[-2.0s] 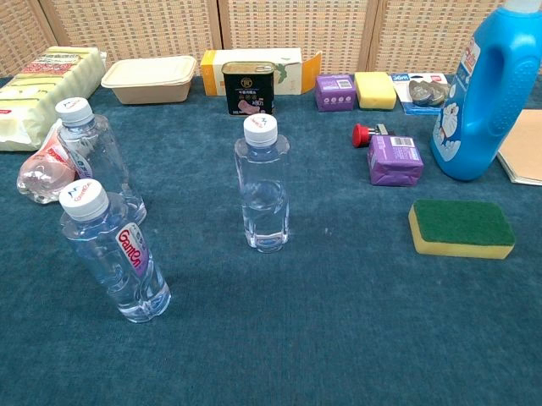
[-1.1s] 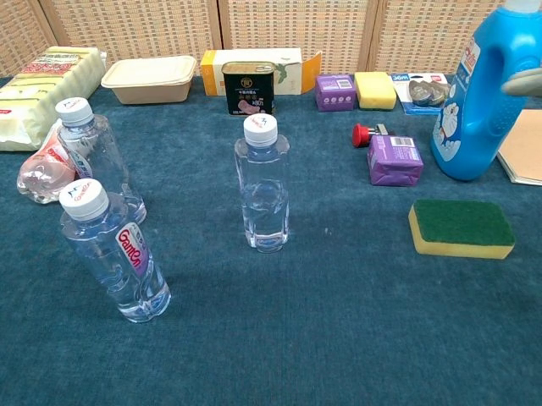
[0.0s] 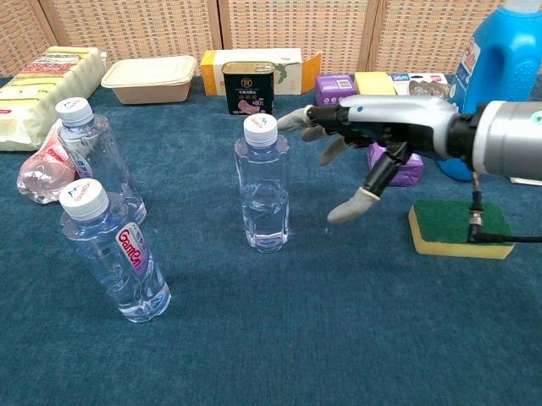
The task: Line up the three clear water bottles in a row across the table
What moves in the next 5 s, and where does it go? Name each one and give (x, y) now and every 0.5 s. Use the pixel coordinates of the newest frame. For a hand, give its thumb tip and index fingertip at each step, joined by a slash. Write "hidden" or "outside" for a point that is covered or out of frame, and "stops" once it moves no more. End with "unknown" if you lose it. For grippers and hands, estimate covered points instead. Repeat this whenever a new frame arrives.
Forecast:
clear water bottle: (264, 186) (264, 186) (267, 191) (305, 164) (365, 157) (407, 166) (412, 187) stops
right robot hand: (329, 219)/(274, 126) (282, 206)/(246, 118) (269, 199)/(257, 141) (309, 169)/(299, 112) (372, 162)/(363, 106) (420, 172)/(402, 107) (444, 188)/(398, 101) (517, 161)/(459, 54) outside outside outside

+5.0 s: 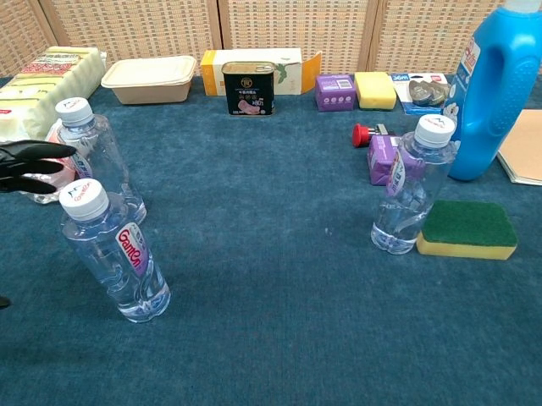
clear water bottle: (117, 253) (118, 252) (127, 242) (155, 200) (227, 157) (289, 169) (305, 179) (309, 184) stops
left robot hand: (8, 302)/(75, 151) (90, 295)/(138, 174) (125, 272)/(158, 224) (157, 232)/(184, 187) (229, 186)/(245, 136) (291, 193)/(299, 144) (307, 202)/(315, 152) (306, 206)/(325, 131) (287, 167)/(309, 78) (151, 32)/(174, 5) outside

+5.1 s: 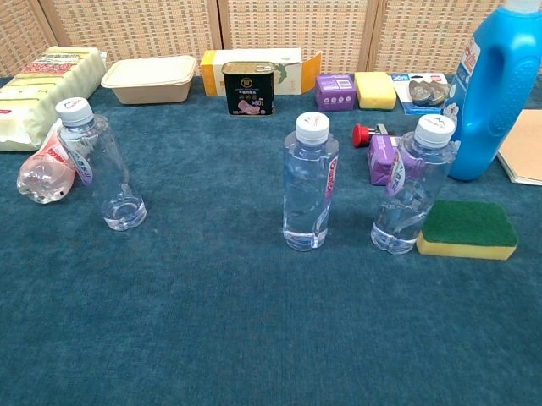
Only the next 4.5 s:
clear water bottle: (101, 166) (101, 166) (101, 167) (107, 167) (143, 159) (207, 171) (213, 181) (207, 185) (202, 186) (201, 185)
left robot hand: outside (37, 153)/(49, 60) (92, 180)/(106, 112) (138, 178)/(151, 144) (177, 167)/(179, 158) (242, 182)/(240, 171) (249, 195)/(247, 174) (241, 196)/(249, 117) (226, 195)/(240, 99) (138, 138)/(148, 40)

